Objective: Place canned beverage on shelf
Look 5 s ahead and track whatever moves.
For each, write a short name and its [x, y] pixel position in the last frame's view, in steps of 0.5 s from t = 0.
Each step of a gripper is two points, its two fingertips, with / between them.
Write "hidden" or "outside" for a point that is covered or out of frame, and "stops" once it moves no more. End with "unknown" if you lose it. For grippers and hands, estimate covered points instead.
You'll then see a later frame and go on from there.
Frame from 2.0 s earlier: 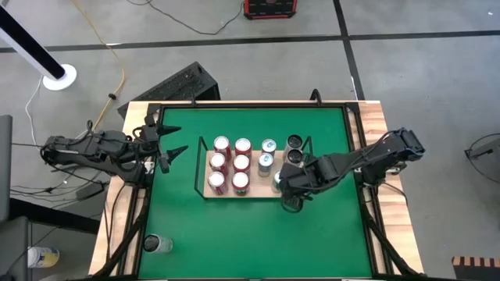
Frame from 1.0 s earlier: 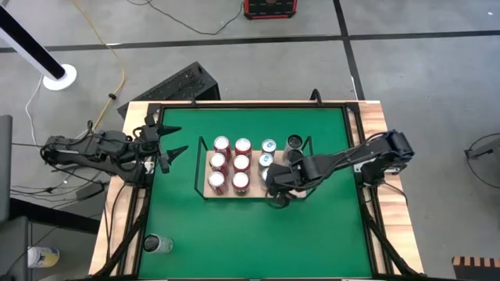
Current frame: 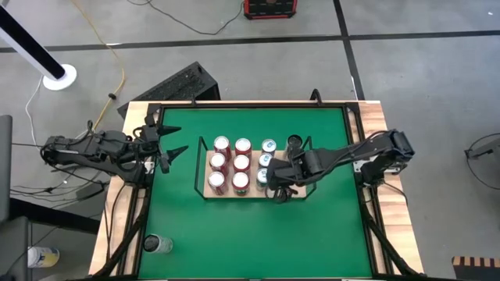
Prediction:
robot's left gripper: [182, 128]/[188, 145] [182, 128]/[188, 146] [182, 128]/[188, 146] [182, 128]/[188, 146] [182, 128]/[188, 146] [182, 128]/[188, 146] [183, 129]/[189, 146] [186, 212]/[169, 230] [167, 234]/[161, 255] [165, 234]/[163, 255] [161, 234]/[161, 254]
robot's right gripper: [279, 174]/[280, 174] [278, 147]/[278, 147] [281, 146]/[281, 146] [279, 145]/[279, 145] [277, 145]/[277, 145] [275, 145]/[275, 144] [283, 142]/[283, 141] [287, 167]/[288, 166] [286, 170]/[286, 170] [282, 177]/[282, 176] [282, 181]/[282, 181]

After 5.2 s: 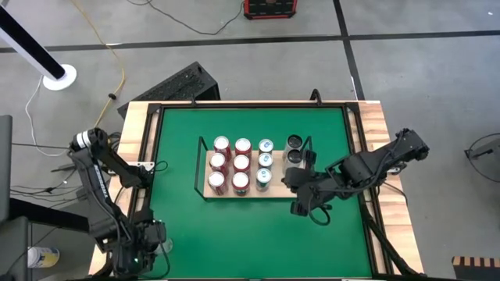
pale gray can with black top: [158, 244] [157, 245] [194, 238] [229, 225] [237, 223] [239, 224] [239, 223] hidden hidden hidden hidden
robot's left gripper: [157, 237]/[157, 257] [155, 240]/[156, 255] [184, 233]/[182, 248] [230, 216]/[223, 230] [241, 219]/[231, 230] [245, 217]/[230, 233] [245, 208]/[232, 227] [233, 204]/[241, 224] [231, 209]/[247, 223] [234, 218]/[251, 231] [235, 217]/[250, 230]
robot's right gripper: [282, 181]/[283, 180] [287, 182]/[287, 182] [296, 194]/[296, 194] [296, 202]/[296, 202] [297, 205]/[297, 204] [300, 209]/[299, 208] [299, 208]/[299, 208] [300, 209]/[300, 208] [304, 213]/[304, 213] [307, 219]/[307, 218] [307, 219]/[307, 218]

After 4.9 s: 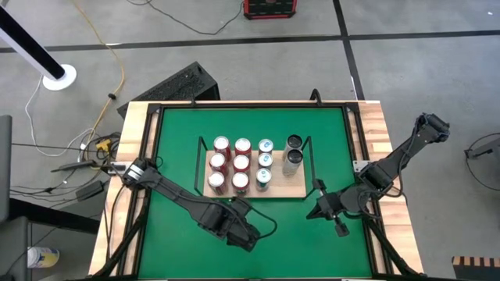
robot's left gripper: [235, 216]/[251, 230] [239, 216]/[248, 226] [251, 223]/[249, 237] [247, 223]/[241, 236] [248, 216]/[242, 237] [243, 207]/[238, 231] [214, 177]/[214, 204] [185, 152]/[189, 178] [178, 166]/[175, 191] [183, 184]/[173, 207] [188, 197]/[176, 216]
robot's right gripper: [307, 219]/[307, 218] [307, 219]/[307, 218] [307, 218]/[307, 217] [307, 218]/[307, 217] [308, 218]/[307, 217] [307, 218]/[307, 217] [304, 217]/[303, 216] [288, 179]/[288, 179] [268, 203]/[268, 202] [263, 217]/[263, 216] [259, 216]/[258, 209]

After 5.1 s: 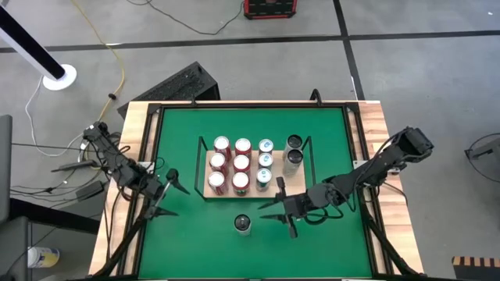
pale gray can with black top: [243, 225] [243, 225] [243, 225] [243, 225] [243, 225] [242, 225] [241, 225] [242, 225] [249, 221] [275, 200] [290, 183]
robot's right gripper: [260, 216]/[258, 208] [257, 222]/[253, 205] [242, 235]/[237, 218] [239, 231]/[236, 214] [241, 229]/[238, 206] [241, 236]/[238, 213] [240, 236]/[237, 213] [240, 234]/[238, 214] [246, 233]/[243, 216] [277, 208]/[276, 191] [289, 185]/[291, 170]

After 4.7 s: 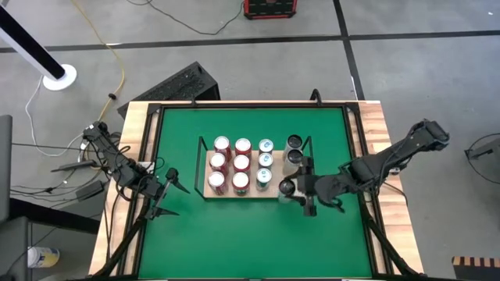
pale gray can with black top: [286, 191] [292, 177] stops
robot's right gripper: [284, 196]/[284, 180] [291, 181]/[293, 166] [291, 185]/[292, 165] [296, 179]/[297, 159] [319, 151]/[324, 136] [320, 152]/[321, 151] [318, 150]/[318, 150] [315, 162]/[316, 161] stops

